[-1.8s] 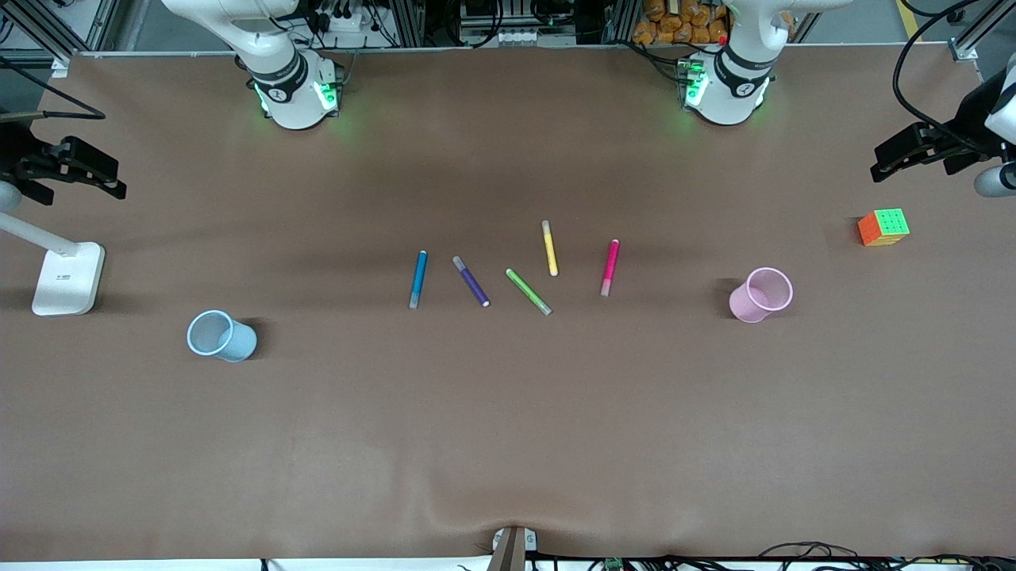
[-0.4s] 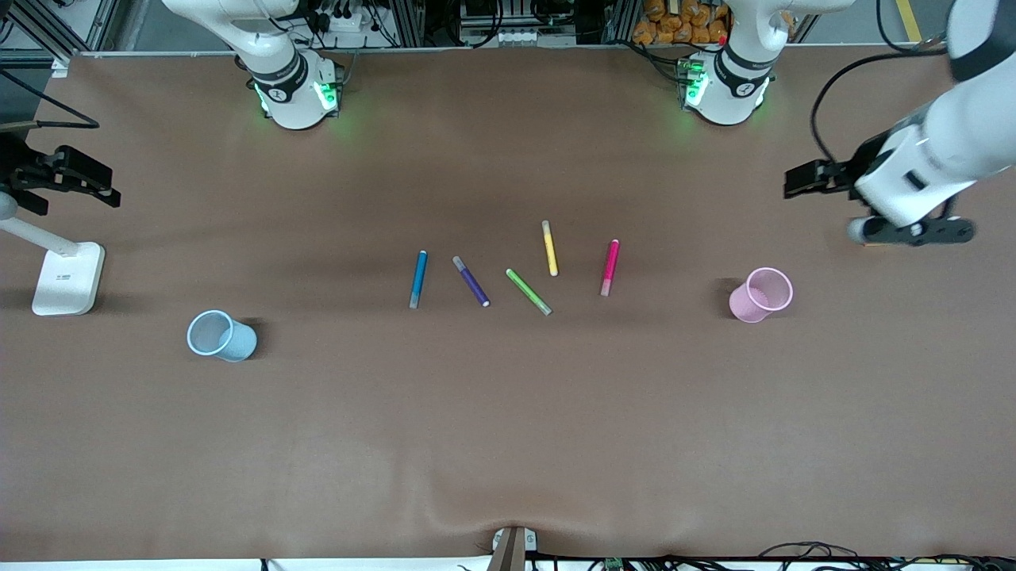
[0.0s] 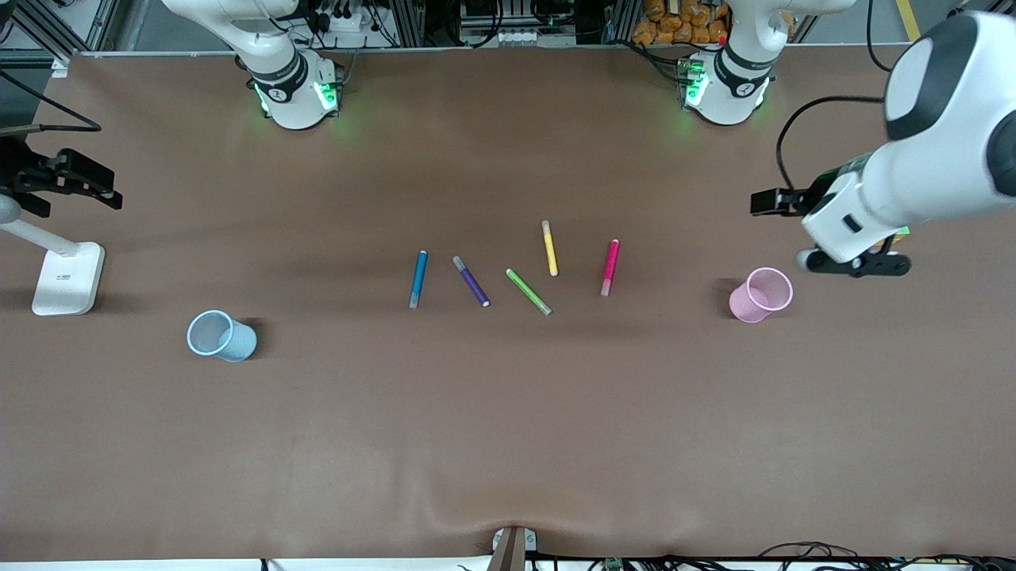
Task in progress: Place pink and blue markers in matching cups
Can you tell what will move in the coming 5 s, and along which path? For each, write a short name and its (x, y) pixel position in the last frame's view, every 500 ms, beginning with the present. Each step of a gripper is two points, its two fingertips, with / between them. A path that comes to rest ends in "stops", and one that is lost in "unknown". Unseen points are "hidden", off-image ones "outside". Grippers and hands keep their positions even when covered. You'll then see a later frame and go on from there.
pink marker: (610, 268) (610, 268) (610, 268) (610, 268) hidden hidden hidden (670, 292) (719, 276) (795, 253) (834, 240)
robot's left gripper: (758, 211)/(816, 213) (726, 233)/(781, 237) (659, 257)/(708, 262) (623, 259)/(666, 267) (597, 267)/(632, 275) (595, 272)/(621, 279) (605, 277)/(612, 279) (625, 302)/(634, 303) (728, 307)/(738, 308) (794, 267)/(806, 268) (836, 252)/(848, 253)
robot's right gripper: (52, 211)/(118, 203) (63, 220)/(128, 211) (116, 250)/(176, 237) (215, 282)/(268, 264) (292, 310)/(338, 293) (362, 293)/(406, 284) (406, 287)/(446, 282) (403, 291)/(443, 287) stops

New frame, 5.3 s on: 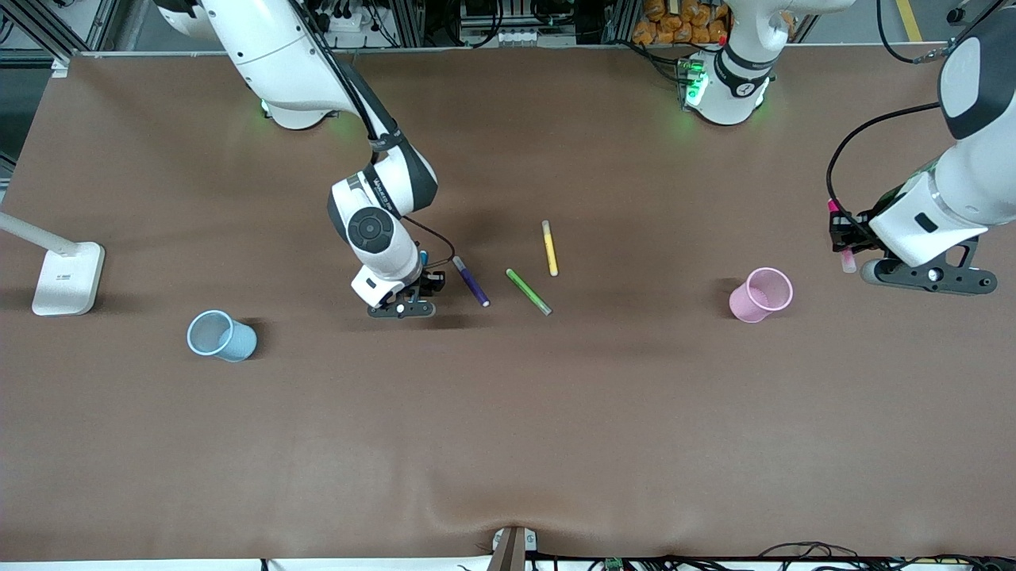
blue marker: (419, 279) (400, 286) (381, 294) (357, 303) (317, 315) (273, 326) (237, 327) (220, 324) (211, 327) stops
pink marker: (841, 236) (830, 249) (820, 261) (808, 278) (790, 286) (780, 288) stops
robot's left gripper: (839, 248)/(851, 250) (828, 246)/(839, 247) (811, 266)/(821, 267) (807, 289)/(817, 291) (789, 295)/(799, 299) (766, 296)/(774, 301) (773, 296)/(780, 303) (762, 291)/(768, 298) stops
robot's right gripper: (409, 293)/(429, 292) (403, 302)/(411, 302) (382, 313)/(391, 312) (363, 320)/(371, 318) (320, 332)/(327, 329) (275, 343)/(280, 335) (249, 327)/(251, 318) (238, 329)/(238, 320) (221, 330)/(221, 321) (217, 335)/(218, 326) (212, 337)/(213, 326)

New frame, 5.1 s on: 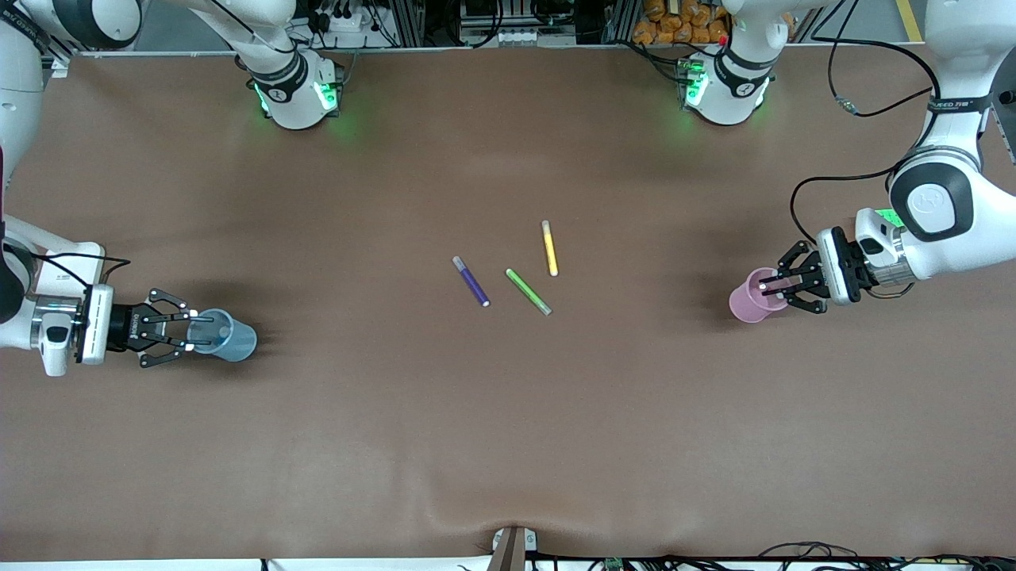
robot's left gripper: (761, 284)/(764, 295) (766, 268)/(778, 312) (762, 279)/(786, 322) (777, 292)/(821, 315) (816, 302)/(869, 310) (842, 291)/(900, 281) (842, 279)/(901, 268) (863, 233)/(924, 222) (866, 199)/(928, 187) (867, 194)/(929, 182) (870, 187)/(933, 177)
robot's right gripper: (210, 341)/(213, 322) (198, 354)/(203, 305) (189, 357)/(195, 304) (151, 327)/(171, 272) (151, 296)/(182, 247) (141, 269)/(185, 235) (100, 249)/(158, 234) (78, 205)/(138, 201) (67, 194)/(129, 194) (56, 195)/(120, 195) (47, 195)/(112, 194)

